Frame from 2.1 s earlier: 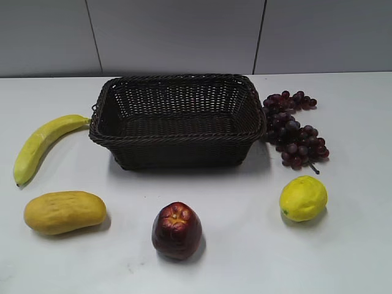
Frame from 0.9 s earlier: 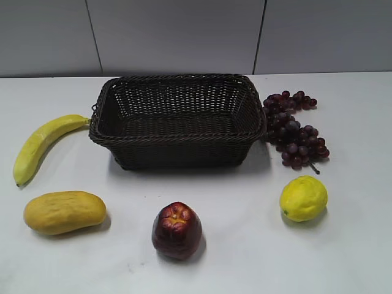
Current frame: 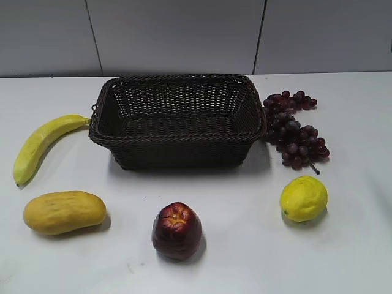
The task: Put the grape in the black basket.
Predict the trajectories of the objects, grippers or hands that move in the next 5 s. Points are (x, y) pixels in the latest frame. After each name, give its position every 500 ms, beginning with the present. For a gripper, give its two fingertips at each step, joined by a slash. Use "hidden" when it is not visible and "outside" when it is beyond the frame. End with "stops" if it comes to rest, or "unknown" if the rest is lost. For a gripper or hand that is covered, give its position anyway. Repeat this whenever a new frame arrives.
bunch of dark red grapes: (295, 130) (295, 130) (295, 131) (296, 131) (296, 132) (292, 134) (296, 126) (302, 70) (283, 26) (224, 37) (204, 77)
robot's right gripper: outside (324, 66)/(366, 61) (297, 105)/(332, 100) (279, 114)/(310, 110) (274, 133)/(301, 128) (281, 131)/(293, 129) (288, 114)/(300, 112) (300, 47)/(313, 44) outside outside (197, 58)/(207, 55)

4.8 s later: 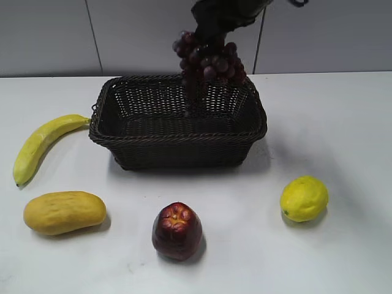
bunch of dark red grapes: (208, 66) (195, 100) (178, 124) stops
robot's right gripper: (201, 39)/(211, 36) (191, 77)/(205, 73) (184, 77)/(210, 70) (224, 23)/(255, 18) (316, 22)/(350, 16) (341, 6)/(377, 2) (384, 15)/outside outside outside outside outside

